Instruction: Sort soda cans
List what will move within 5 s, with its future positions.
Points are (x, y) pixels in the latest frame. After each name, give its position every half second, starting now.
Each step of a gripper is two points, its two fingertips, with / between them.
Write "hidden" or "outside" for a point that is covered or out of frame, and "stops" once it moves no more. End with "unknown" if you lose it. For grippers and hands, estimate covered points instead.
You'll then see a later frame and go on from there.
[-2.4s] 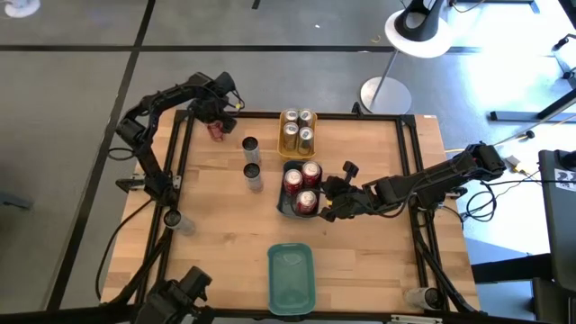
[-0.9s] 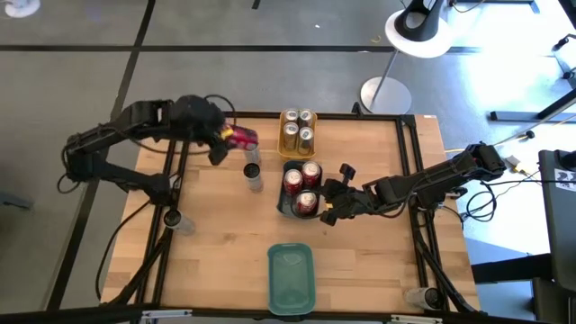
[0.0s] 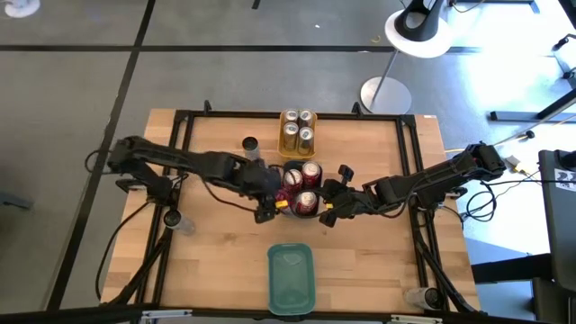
silver can with black top: hidden hidden hidden hidden hidden (253, 177) (253, 177) (253, 177) hidden hidden (256, 203)
robot's left gripper: (274, 186)/(277, 204) (278, 188)/(283, 205) (283, 190)/(287, 209) (282, 188)/(285, 209) (266, 163)/(273, 185) (237, 149)/(251, 166) (243, 157)/(257, 171) (246, 160)/(259, 174) (248, 167)/(261, 180) (251, 169)/(260, 179) (251, 178)/(259, 189)

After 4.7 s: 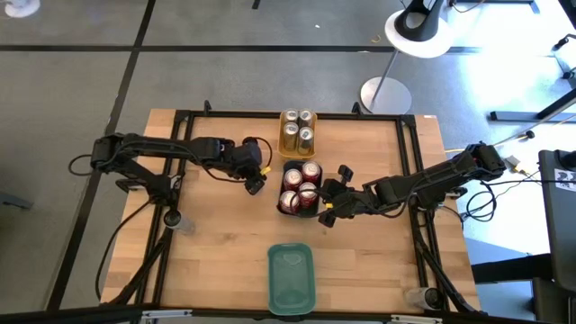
silver can with black top: hidden (256, 203) (275, 245) (284, 265) (289, 260) hidden hidden hidden (298, 255) stops
robot's left gripper: (251, 169)/(259, 180) (254, 192)/(260, 204) (269, 233)/(269, 247) (287, 261)/(286, 279) (287, 246)/(292, 263) (296, 243)/(300, 260) (296, 242)/(300, 259) (297, 240)/(302, 263) (268, 229)/(273, 253) (254, 218)/(262, 243) (258, 213)/(267, 239)
robot's right gripper: (315, 191)/(315, 190) (315, 203)/(315, 202) (321, 227)/(321, 226) (335, 254)/(335, 253) (336, 250)/(336, 249) (336, 247)/(336, 246) (337, 246)/(337, 245) stops

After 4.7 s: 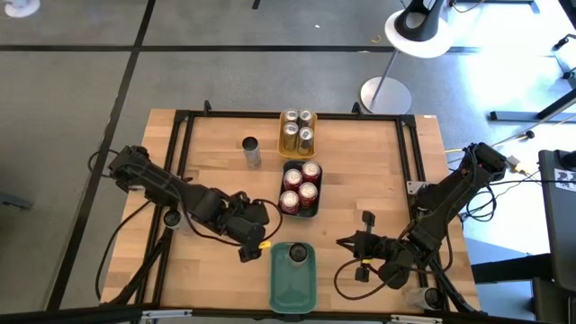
silver can with black top: (251, 151) (251, 151) (251, 151) (251, 151) (251, 151) (251, 151) (254, 157) (257, 173) (257, 217) (271, 270) (287, 285)
robot's left gripper: (256, 216)/(262, 242) (259, 189)/(272, 212) (246, 146)/(267, 158) (241, 134)/(262, 142) (242, 141)/(263, 148) (244, 145)/(261, 151) (249, 147)/(261, 153) (249, 160)/(260, 168) (252, 203)/(257, 216) (266, 254)/(265, 272) (288, 278)/(287, 299)

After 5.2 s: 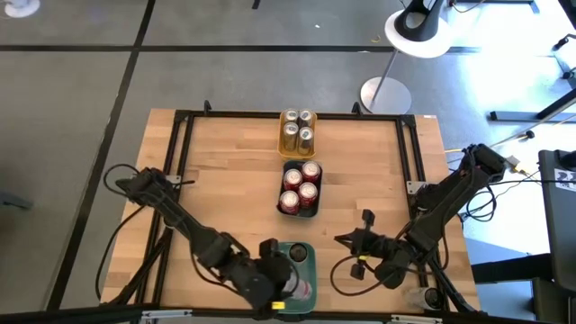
silver can with black top: (292, 285) (297, 285) hidden hidden hidden hidden hidden hidden hidden (305, 282) (305, 282)
robot's left gripper: (292, 273)/(292, 293) (296, 273)/(296, 293) (301, 267)/(302, 286) (308, 267)/(308, 291) (315, 264)/(315, 288) (322, 266)/(321, 290) (325, 268)/(324, 292) (327, 268)/(327, 292) (316, 253)/(316, 278) (257, 222)/(266, 244) (225, 218)/(236, 237)

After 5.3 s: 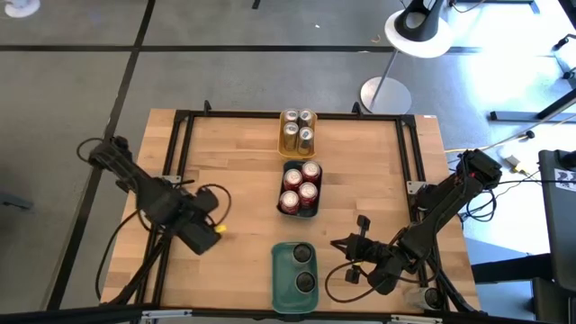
silver can with black top: hidden hidden hidden hidden hidden hidden (213, 229) (238, 236) (262, 246) (280, 254) hidden
robot's left gripper: (201, 211)/(215, 228) (181, 209)/(190, 228) (176, 204)/(185, 221) (166, 212)/(175, 229) (166, 222)/(175, 238) (182, 227)/(188, 238) (200, 225)/(207, 236) (232, 233)/(236, 248) (261, 249)/(263, 266) (266, 245)/(269, 261) (270, 244)/(274, 259)

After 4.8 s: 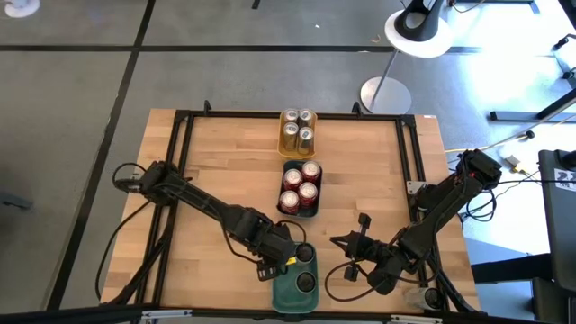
robot's left gripper: (269, 244)/(272, 260) (272, 244)/(276, 261) (270, 244)/(275, 263) (250, 224)/(254, 246) (248, 226)/(252, 248) (255, 225)/(260, 247) (266, 220)/(272, 241) stops
robot's right gripper: (331, 240)/(331, 239) (330, 240)/(331, 239) (330, 240)/(331, 239) (329, 238)/(329, 237) (333, 268)/(333, 254) (397, 303)/(393, 279) (428, 305)/(425, 283) (432, 311)/(429, 289) (433, 311)/(430, 290) (423, 310)/(421, 289) (428, 304)/(426, 280)

